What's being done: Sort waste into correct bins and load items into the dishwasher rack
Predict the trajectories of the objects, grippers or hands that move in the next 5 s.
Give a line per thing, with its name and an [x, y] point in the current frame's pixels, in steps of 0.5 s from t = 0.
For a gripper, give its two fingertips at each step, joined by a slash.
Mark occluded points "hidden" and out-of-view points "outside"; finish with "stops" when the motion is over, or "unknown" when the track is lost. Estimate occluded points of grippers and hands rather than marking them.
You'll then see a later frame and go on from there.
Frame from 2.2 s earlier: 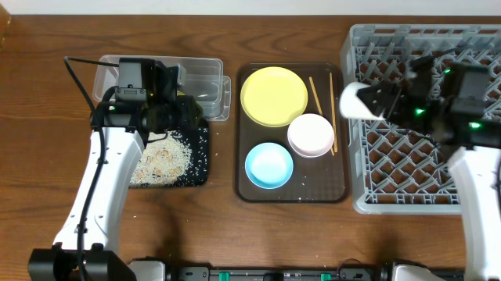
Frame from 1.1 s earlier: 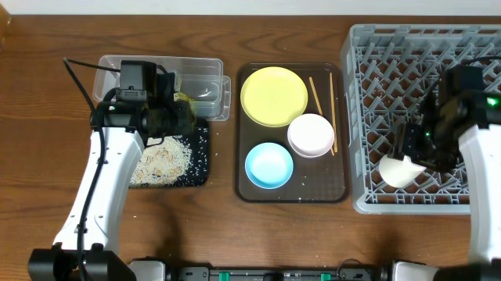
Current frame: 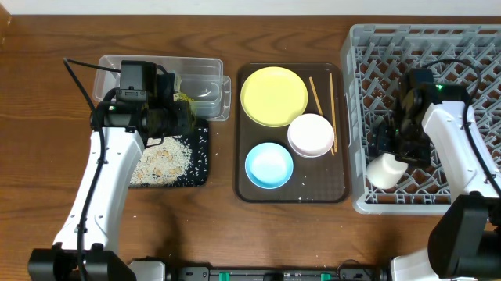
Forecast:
pink bowl: [311, 135] [311, 135] [311, 135] [310, 135] [309, 136] [307, 136] hidden hidden [402, 44] [384, 55] [376, 69]
light blue bowl: [268, 165] [268, 165] [268, 165] [266, 168] [262, 173] [258, 177] stops
robot's left gripper: [178, 119]/[194, 118] [178, 119]/[194, 118] [173, 118]/[195, 117] [164, 112]/[190, 112] [155, 112]/[190, 112] stops
robot's right gripper: [373, 158]/[406, 165] [372, 151]/[411, 160] [350, 93]/[382, 96] [309, 130]/[329, 131] [320, 146]/[334, 146] [327, 143]/[327, 143] [404, 60]/[404, 60] [430, 33]/[430, 33] [411, 40]/[411, 40] [386, 46]/[400, 38] [365, 38]/[396, 25]

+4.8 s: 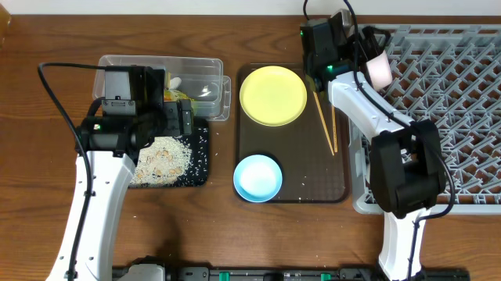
light blue bowl: [258, 178] [258, 178] [258, 178] [256, 178] [287, 142] [333, 125] [378, 108] [423, 91] [408, 94] [408, 97] [416, 105]
robot's right gripper: [365, 48]/[389, 34] [338, 47]/[382, 36] [257, 137]/[283, 135] [272, 172]/[277, 172] [315, 142]/[315, 142] [442, 89]/[442, 89] [446, 82]/[446, 82] [432, 84]/[432, 84] [416, 92]/[416, 92] [417, 89]/[417, 89] [422, 97]/[422, 97]

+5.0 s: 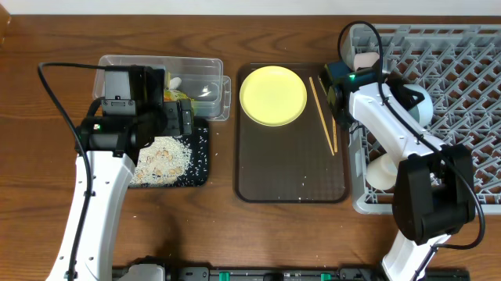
light blue bowl: [416, 105] [397, 108] [391, 109] [380, 126] [377, 130] stops
yellow plate: [273, 96] [273, 96] [273, 96] [273, 96] [274, 98] [274, 100] [285, 107] [349, 52] [429, 55] [438, 63] [400, 74]
robot's right gripper: [422, 97]/[422, 97] [392, 101]/[404, 89] [371, 92]/[398, 70] [288, 77]/[321, 64] [291, 109]/[312, 110] [297, 119]/[311, 120] [310, 120]/[310, 120] [424, 43]/[424, 43] [479, 47]/[479, 47] [450, 53]/[462, 51] [420, 58]/[456, 48]

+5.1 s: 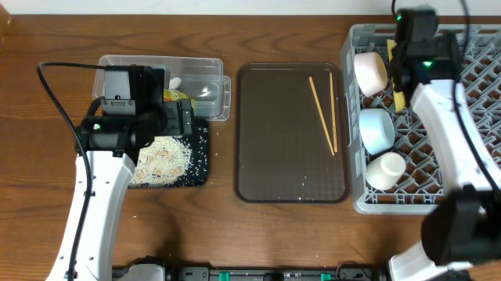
wooden chopstick: [322, 116] [322, 116] [322, 116] [322, 116] [322, 116] [320, 117] [305, 118] [315, 112] [397, 67] [418, 100] [409, 123]
robot's right gripper: [418, 52]/[454, 43] [291, 60]/[330, 40] [279, 105]/[308, 86] [300, 116]/[321, 107] [304, 121]/[323, 115] [302, 125]/[321, 120] [307, 130]/[307, 130] [309, 120]/[309, 120] [411, 84]/[411, 84] [422, 113]/[422, 113] [408, 95]/[424, 93]

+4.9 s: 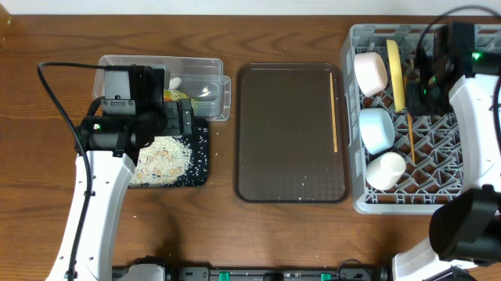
wooden chopstick: [333, 112] [333, 112] [333, 112] [333, 112] [333, 112] [325, 112] [317, 100] [379, 73] [417, 83] [413, 116] [410, 129]
robot's right gripper: [413, 106]/[429, 105] [307, 73]/[325, 66] [307, 116]/[323, 113] [326, 115]/[341, 113] [328, 128]/[341, 127] [325, 132]/[332, 132] [321, 132]/[321, 132] [378, 79]/[378, 79] [422, 111]/[422, 111] [415, 128]/[417, 128] [400, 109]/[426, 107]

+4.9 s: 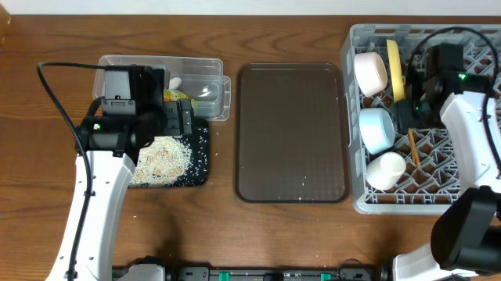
robot's left gripper: [154, 111]/[191, 111] [154, 111]/[191, 111] [154, 111]/[191, 111] [153, 110]/[191, 110] [153, 111]/[191, 110] [153, 111]/[191, 110] [153, 111]/[191, 110] [146, 95]/[185, 97] [140, 147]/[180, 149] [144, 158]/[182, 160] [142, 159]/[180, 160]
robot's right gripper: [401, 120]/[427, 118] [401, 76]/[451, 75] [410, 97]/[465, 97] [396, 118]/[449, 116] [364, 158]/[407, 155] [367, 160]/[410, 159] stops

